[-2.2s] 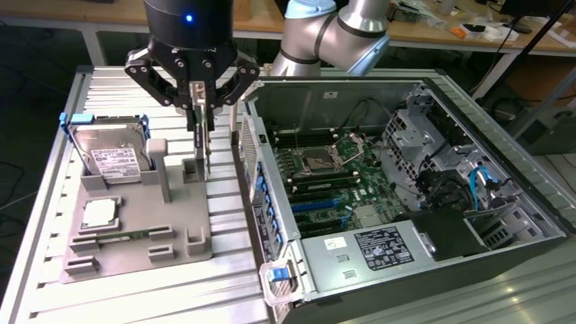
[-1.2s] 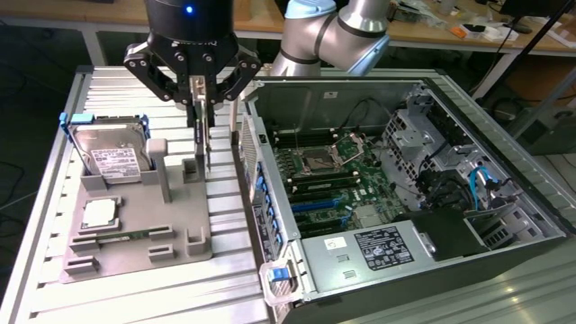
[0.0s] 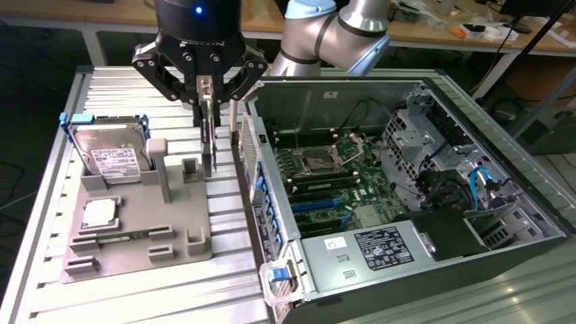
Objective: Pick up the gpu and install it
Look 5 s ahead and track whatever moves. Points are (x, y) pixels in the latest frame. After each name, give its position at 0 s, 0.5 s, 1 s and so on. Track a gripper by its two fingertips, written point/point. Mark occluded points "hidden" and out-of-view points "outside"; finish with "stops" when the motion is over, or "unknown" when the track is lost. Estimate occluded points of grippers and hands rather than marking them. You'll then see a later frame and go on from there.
graphics card with black fan: (208, 127) (208, 127) (209, 127) (212, 127) (219, 126) (227, 126) (235, 125) (242, 125) (249, 125) (263, 124) (281, 124)
gripper: (215, 121)/(201, 122) (215, 121)/(201, 122) (215, 121)/(201, 122) (218, 121)/(204, 122) (226, 121)/(212, 121) (233, 120)/(220, 121) (240, 120)/(227, 120) (246, 120)/(233, 120) (254, 119)/(241, 120) (266, 119)/(253, 119) (282, 118)/(269, 118)

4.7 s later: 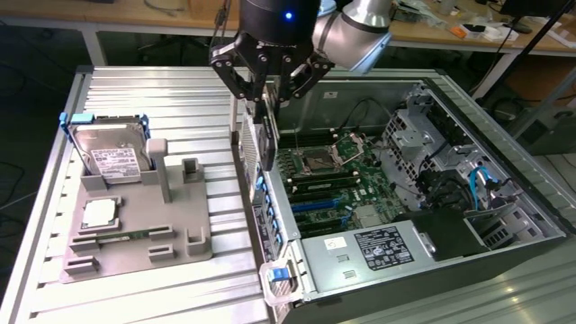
graphics card with black fan: (268, 124) (290, 124) (318, 122) (360, 119) (375, 118) (382, 118) stops
gripper: (271, 118)/(259, 119) (293, 117)/(281, 118) (326, 116)/(315, 116) (363, 114)/(353, 114) (378, 113)/(368, 113) (390, 113)/(380, 113) stops

